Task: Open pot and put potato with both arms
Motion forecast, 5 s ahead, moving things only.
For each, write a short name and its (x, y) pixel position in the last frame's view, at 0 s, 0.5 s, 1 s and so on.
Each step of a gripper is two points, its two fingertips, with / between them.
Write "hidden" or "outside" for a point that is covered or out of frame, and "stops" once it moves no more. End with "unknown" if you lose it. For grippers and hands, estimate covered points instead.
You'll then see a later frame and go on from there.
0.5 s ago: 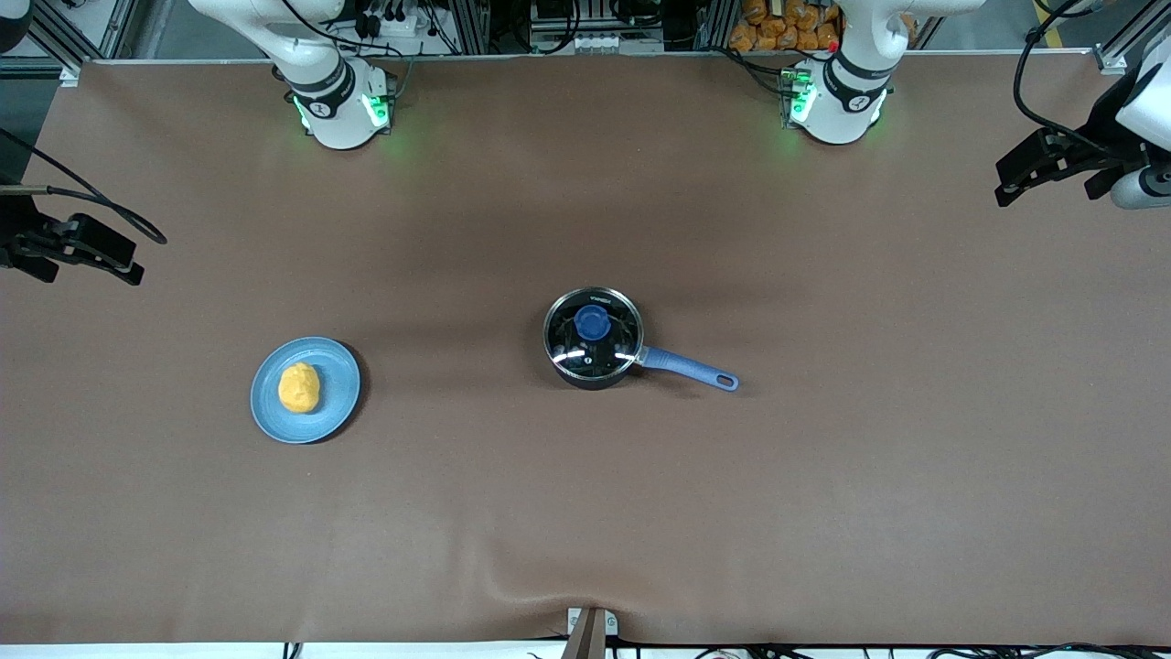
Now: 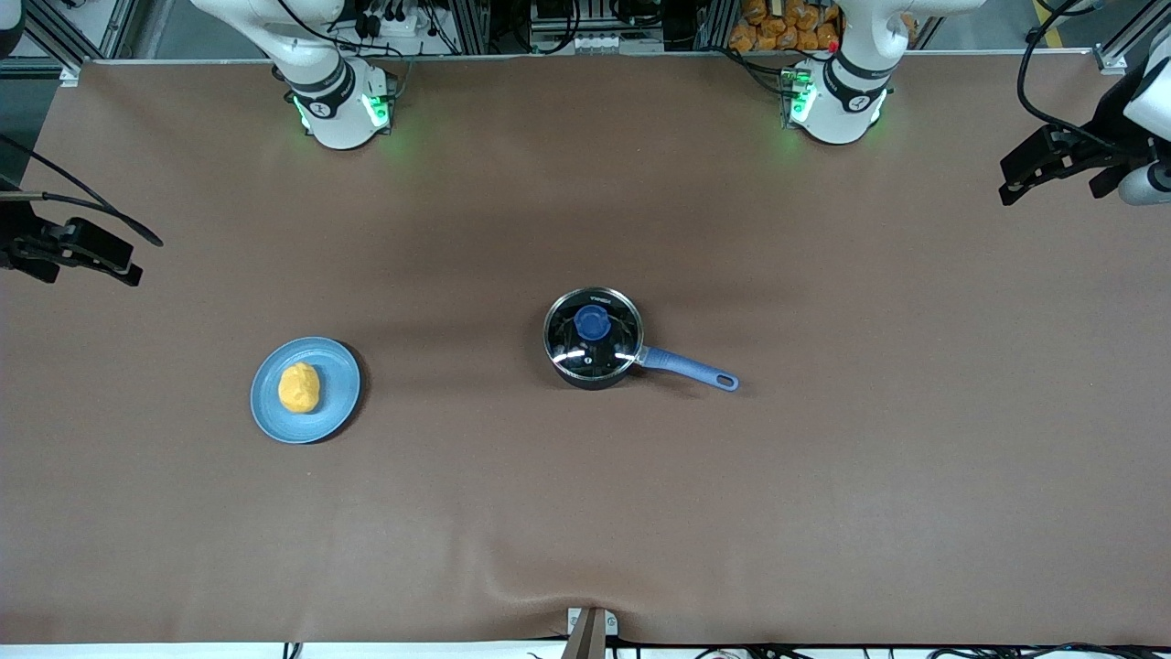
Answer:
yellow potato: (298, 386) (298, 386) (298, 386) (298, 386) (298, 386) (298, 386) (300, 387) (302, 390) (316, 389) (374, 367) (479, 338)
glass lid with blue knob: (593, 333) (593, 333) (593, 333) (593, 333) (593, 333) (593, 333) (593, 333) (594, 333) (618, 333) (697, 338) (823, 353)
robot's left gripper: (1004, 201)/(1086, 193) (841, 229)/(914, 228) (631, 276)/(691, 268) (579, 309)/(633, 296) (570, 321)/(620, 308) (570, 326)/(619, 313) (564, 331)/(613, 317) (573, 331)/(604, 322) (582, 320)/(615, 310) (690, 334)/(728, 324) (829, 354)/(867, 345)
robot's right gripper: (61, 277)/(137, 279) (131, 317)/(197, 313) (205, 386)/(259, 377) (252, 400)/(300, 388) (268, 396)/(314, 385) (277, 395)/(321, 385) (285, 393)/(321, 385) (290, 394)/(317, 387) (291, 394)/(319, 387) (353, 374)/(383, 371) (461, 338)/(493, 338)

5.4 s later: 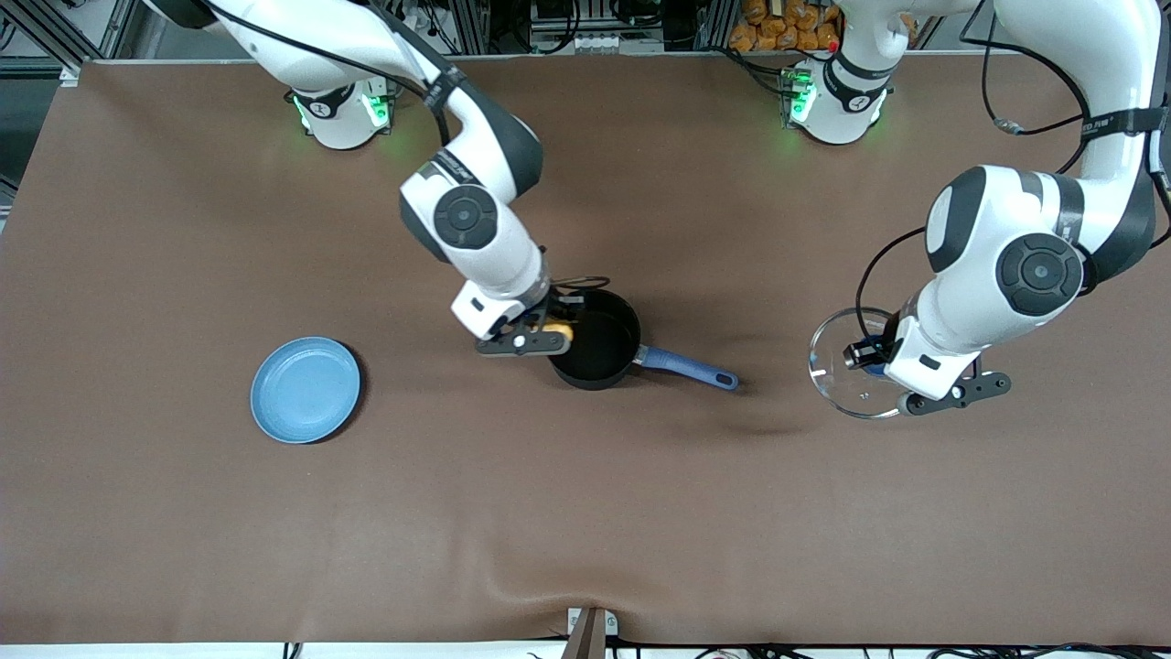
yellow potato: (556, 329) hidden hidden hidden hidden (593, 350) stops
robot's left gripper: (856, 363)/(891, 354) (874, 374)/(907, 366) (863, 369)/(895, 362) (861, 365)/(892, 359) (861, 366)/(891, 362) (851, 365)/(881, 361) (847, 365)/(883, 360) (851, 376)/(900, 370) (895, 340)/(953, 332) (952, 271)/(1023, 262) (962, 223)/(1038, 216)
robot's right gripper: (536, 326)/(568, 324) (580, 328)/(609, 326) (575, 340)/(605, 338) (581, 347)/(610, 345) (581, 347)/(610, 346) (570, 349)/(618, 348) (562, 355)/(613, 356) (465, 347)/(525, 358) (271, 367)/(342, 370) (135, 339)/(209, 339) (79, 290)/(154, 293)

